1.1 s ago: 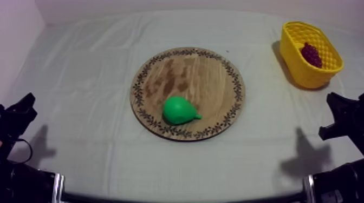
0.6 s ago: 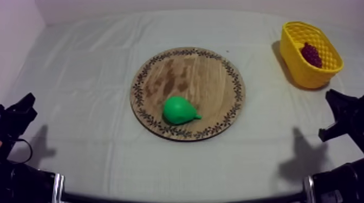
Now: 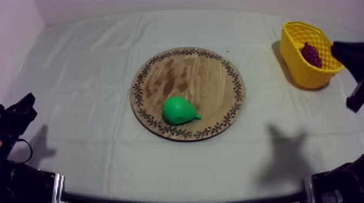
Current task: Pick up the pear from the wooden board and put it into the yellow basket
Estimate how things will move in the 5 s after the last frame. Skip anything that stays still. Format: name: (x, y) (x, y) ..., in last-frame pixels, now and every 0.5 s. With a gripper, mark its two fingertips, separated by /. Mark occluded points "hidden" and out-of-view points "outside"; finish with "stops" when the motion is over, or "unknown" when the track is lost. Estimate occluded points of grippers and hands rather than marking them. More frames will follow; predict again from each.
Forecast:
green pear: (180, 111) (180, 111) (180, 111) (180, 111) (180, 111) (180, 111) (180, 111) (180, 111) (180, 111) (189, 74) (242, 1)
robot's right gripper: (336, 50)/(337, 49) (286, 8)/(287, 8) (211, 39)/(211, 38) (181, 70)/(181, 70) (176, 87)/(182, 65) (179, 98)/(191, 55) (178, 106)/(190, 69) (178, 119)/(188, 84) (179, 115)/(185, 92) (185, 77)/(195, 55) outside

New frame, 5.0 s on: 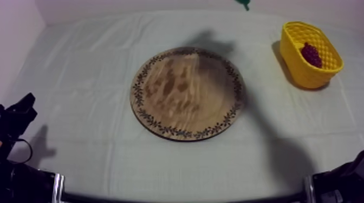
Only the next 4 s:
green pear: (242, 1) (312, 1) (311, 22) (310, 43) (309, 64) stops
robot's right gripper: outside outside (316, 29)/(334, 28) (307, 42)/(332, 40) (309, 38)/(338, 35) (318, 60)/(348, 55) (330, 89)/(339, 87) (329, 98)/(329, 98) (329, 98)/(329, 98)

